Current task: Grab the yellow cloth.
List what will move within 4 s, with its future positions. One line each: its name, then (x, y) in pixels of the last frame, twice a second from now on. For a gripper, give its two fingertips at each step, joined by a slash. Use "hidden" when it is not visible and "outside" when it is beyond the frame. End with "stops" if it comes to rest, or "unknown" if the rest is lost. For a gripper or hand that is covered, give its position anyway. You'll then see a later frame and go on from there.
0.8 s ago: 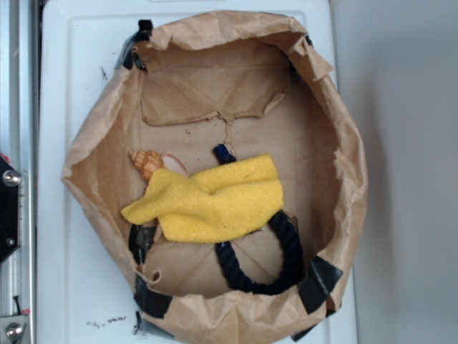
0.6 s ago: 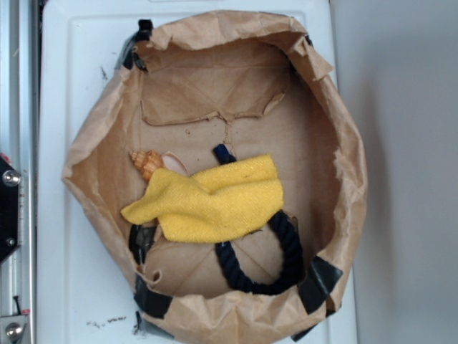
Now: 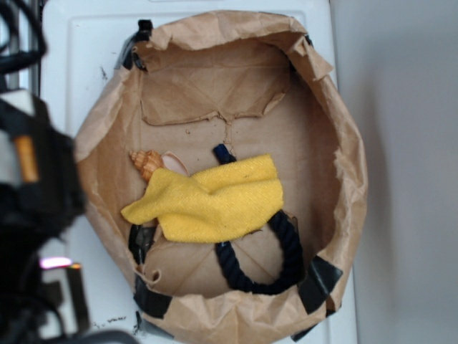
yellow cloth: (210, 201) (210, 201) (210, 201) (210, 201) (210, 201) (210, 201) (213, 201) (196, 176) (186, 162)
robot gripper: outside (168, 183)/(154, 269) (203, 149)/(190, 232) (238, 114)/(226, 195) (238, 137)/(220, 210) (234, 167)/(213, 230) (226, 193)/(220, 209) (210, 167)/(205, 181) (200, 150)/(195, 165)

